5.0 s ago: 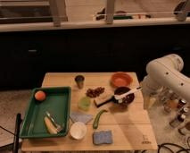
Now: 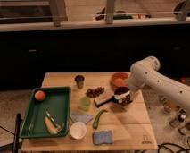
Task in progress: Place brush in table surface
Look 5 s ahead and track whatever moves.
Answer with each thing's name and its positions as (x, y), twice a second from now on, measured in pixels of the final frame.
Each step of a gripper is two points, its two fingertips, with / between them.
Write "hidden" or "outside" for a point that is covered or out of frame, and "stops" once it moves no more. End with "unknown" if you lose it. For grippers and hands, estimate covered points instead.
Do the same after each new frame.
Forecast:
white brush with black bristles: (125, 95) (125, 95) (125, 95) (125, 95) (125, 94) (124, 94) (122, 93) (122, 93) (121, 92) stops
robot's right gripper: (133, 101)/(124, 83) (132, 100)/(122, 82) (131, 99)/(121, 81) (129, 100)/(119, 83) (129, 100)/(120, 83) (129, 99)/(120, 83) (127, 97)/(122, 87) (126, 92)/(125, 91) (127, 91)/(126, 90) (126, 89)/(126, 88) (125, 90)/(124, 89)

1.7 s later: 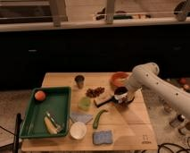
white brush with black bristles: (125, 95) (124, 94) (123, 93) (122, 93) (122, 92) (121, 92) (121, 92) (121, 92) (121, 94) (122, 95) (122, 97)
robot's right gripper: (128, 100)/(119, 83) (129, 100)/(120, 83) (129, 99)/(121, 84) (126, 95)/(123, 89) (126, 92)/(125, 91) (127, 90)/(126, 89) (126, 89)/(125, 88) (125, 91)/(124, 90) (123, 93)/(122, 92) (122, 96)/(121, 95) (121, 98)/(120, 97)

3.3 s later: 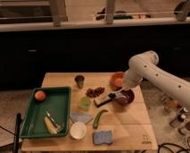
white brush with black bristles: (121, 91) (121, 93) (122, 95) (122, 96) (122, 98) (123, 100) (123, 101) (124, 103) (124, 104) (125, 106) (125, 108)
robot's right gripper: (125, 90)/(124, 89) (124, 93)/(124, 91) (122, 95)/(122, 94) (121, 97)/(120, 96) (121, 100)/(120, 99) (121, 102)/(120, 101) (122, 104)/(121, 103) (123, 105)/(122, 104) (125, 106)/(124, 105) (127, 106)/(126, 105) (128, 107)/(127, 106)

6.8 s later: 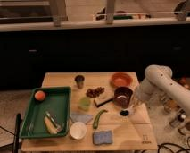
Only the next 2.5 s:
white brush with black bristles: (132, 108) (133, 108) (133, 110) (132, 114) (132, 118) (131, 120)
robot's right gripper: (133, 107)/(132, 106) (134, 108)/(133, 107) (134, 110)/(133, 109) (133, 113)/(132, 112) (137, 120)/(128, 113) (142, 124)/(124, 109)

